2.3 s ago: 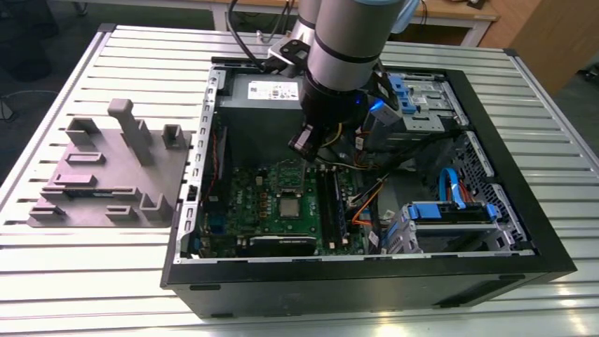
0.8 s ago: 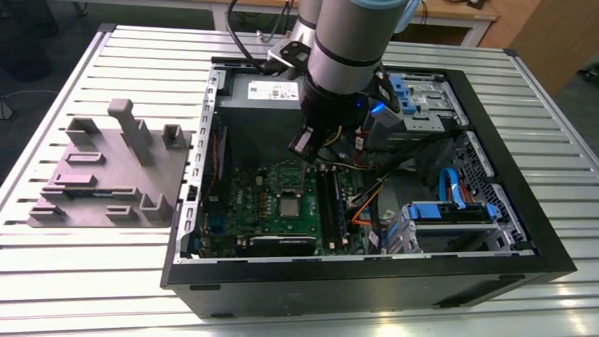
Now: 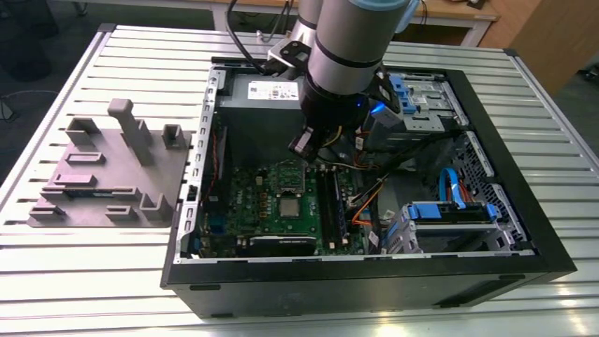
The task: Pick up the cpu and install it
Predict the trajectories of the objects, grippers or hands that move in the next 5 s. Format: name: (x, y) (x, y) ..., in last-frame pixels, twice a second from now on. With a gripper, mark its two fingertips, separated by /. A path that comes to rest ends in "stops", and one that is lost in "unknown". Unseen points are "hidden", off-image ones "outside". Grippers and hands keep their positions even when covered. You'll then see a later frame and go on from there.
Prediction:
metal CPU socket load plate: (289, 175) (289, 178) (289, 180) (289, 185) (289, 195) (289, 205) stops
gripper: (312, 160)/(312, 160) (312, 164)/(312, 164) (312, 168)/(312, 168) (313, 172)/(313, 172) (313, 175)/(313, 175) (312, 180)/(312, 180) (311, 185)/(311, 185) stops

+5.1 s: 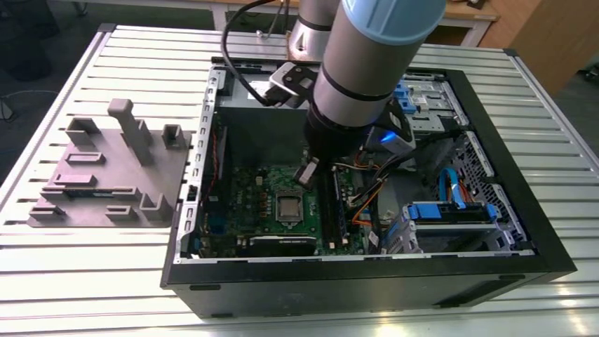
gripper: (316, 185)/(316, 185) (324, 182)/(324, 182) (327, 174)/(327, 174) (327, 170)/(327, 170) (324, 168)/(324, 168) (322, 167)/(322, 167) (320, 166)/(320, 166) (318, 167)/(318, 167) (317, 170)/(317, 170) (316, 173)/(316, 174) (316, 175)/(316, 175)

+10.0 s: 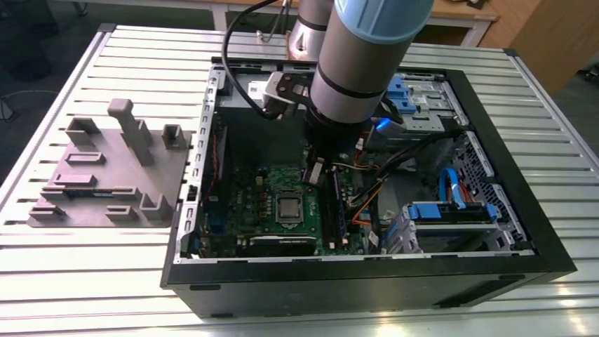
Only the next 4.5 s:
gripper: (315, 183)/(315, 183) (314, 184)/(314, 184) (315, 189)/(314, 189) (314, 191)/(314, 192) (314, 193)/(314, 193) (314, 196)/(314, 196) (314, 198)/(314, 198) (314, 201)/(314, 201) (314, 204)/(314, 204) (314, 207)/(314, 207)

